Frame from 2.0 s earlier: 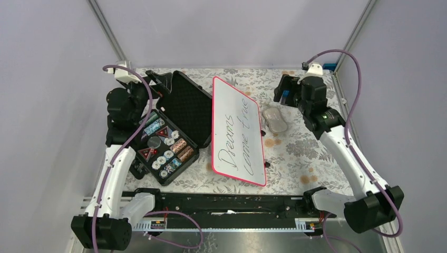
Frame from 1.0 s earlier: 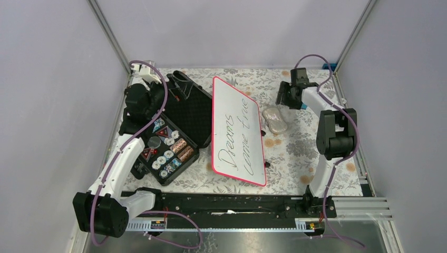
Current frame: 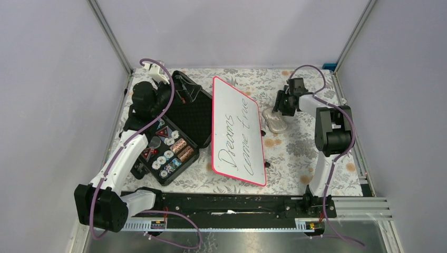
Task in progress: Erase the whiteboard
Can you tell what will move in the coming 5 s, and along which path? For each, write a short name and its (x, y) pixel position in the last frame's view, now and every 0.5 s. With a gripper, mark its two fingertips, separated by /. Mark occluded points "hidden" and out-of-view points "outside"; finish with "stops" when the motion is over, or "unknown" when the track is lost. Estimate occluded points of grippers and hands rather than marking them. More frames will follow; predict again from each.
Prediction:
silvery wiping pad: (275, 120) (278, 119) (283, 119) (277, 114) (265, 120) (259, 143) (250, 146) (247, 147) (240, 155) (236, 163) (250, 170)
robot's left gripper: (184, 85)/(200, 85) (186, 86)/(202, 86) (187, 88)/(203, 87) (204, 96)/(217, 95) (202, 106)/(217, 108) (210, 123)/(221, 125) (212, 130)/(219, 132) (217, 131)/(219, 131) stops
robot's right gripper: (273, 112)/(282, 114) (279, 112)/(279, 112) (287, 110)/(287, 110) (278, 104)/(278, 104) (261, 110)/(261, 110) (256, 132)/(256, 132) (245, 134)/(245, 134) (243, 135)/(243, 135) (230, 144)/(230, 144) (232, 154)/(232, 154) (240, 160)/(240, 160)

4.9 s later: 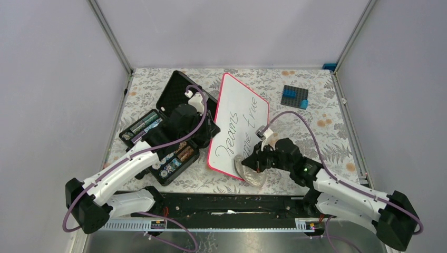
silvery wiping pad: (250, 171) (246, 164) (243, 159) (242, 157) (245, 161) (239, 163) (232, 165) (230, 165) (226, 157) (243, 163) (240, 164)
robot's right gripper: (242, 161)/(242, 161) (230, 145)/(230, 145) (241, 153)/(241, 153) (229, 143)/(229, 143) (243, 150)/(243, 150) (217, 147)/(217, 147) (219, 155)/(219, 155) (225, 155)/(225, 155) (217, 143)/(217, 143) (238, 151)/(238, 151) (231, 153)/(231, 153)

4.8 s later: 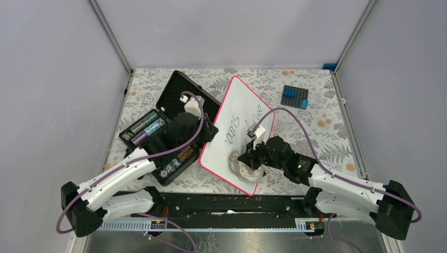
silvery wiping pad: (245, 167) (229, 158) (236, 166) (241, 174) (227, 169) (237, 178) (239, 173) (234, 155) (240, 152) (237, 147) (239, 148)
robot's right gripper: (238, 157)/(238, 157) (216, 144)/(216, 144) (223, 151)/(223, 151) (239, 167)/(239, 167) (215, 155)/(215, 155) (238, 177)/(238, 177) (232, 169)/(232, 169) (227, 139)/(227, 139) (235, 144)/(235, 144) (227, 134)/(227, 134) (238, 141)/(238, 141)

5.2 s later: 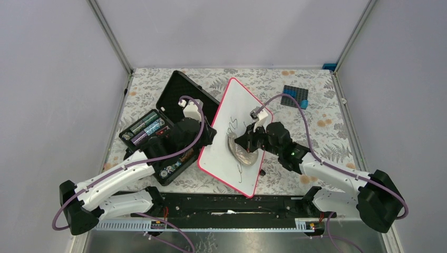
silvery wiping pad: (242, 150) (231, 138) (241, 143) (240, 140) (241, 139) (246, 140) (248, 136) (236, 121) (244, 121) (236, 116) (242, 106)
robot's right gripper: (235, 139)/(235, 139) (224, 127)/(224, 127) (238, 135)/(238, 135) (228, 125)/(228, 125) (240, 133)/(240, 133) (234, 122)/(234, 122) (246, 130)/(246, 130) (228, 110)/(228, 110) (242, 113)/(242, 113) (229, 107)/(229, 107) (241, 102)/(241, 102)

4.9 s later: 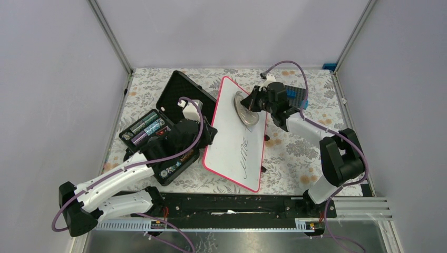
silvery wiping pad: (245, 110) (232, 97) (250, 104) (244, 106) (241, 104) (253, 110) (250, 109) (257, 109) (246, 108) (257, 119) (245, 119)
robot's left gripper: (214, 130)/(216, 130) (214, 130)/(216, 131) (214, 133)/(215, 133) (215, 137)/(222, 137) (222, 134)/(223, 134) stops
robot's right gripper: (242, 102)/(242, 102) (227, 89)/(227, 89) (247, 98)/(247, 98) (239, 100)/(239, 100) (239, 96)/(239, 96) (255, 106)/(255, 106) (249, 104)/(249, 104) (253, 101)/(253, 101) (247, 102)/(247, 102) (253, 114)/(253, 114) (243, 112)/(243, 112)

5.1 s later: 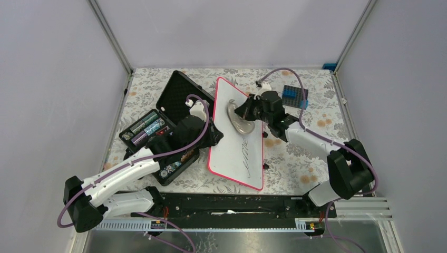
silvery wiping pad: (240, 118) (261, 127) (255, 128) (256, 131) (250, 132) (253, 139) (256, 145) (247, 144) (259, 151) (250, 148) (252, 147)
robot's right gripper: (236, 111)/(236, 111) (257, 122)/(257, 122) (244, 120)/(244, 120) (250, 124)/(250, 124) (246, 125)/(246, 125) (248, 132)/(248, 132) (252, 137)/(252, 137) (238, 134)/(238, 134) (259, 146)/(259, 146) (237, 139)/(237, 139) (252, 142)/(252, 142)

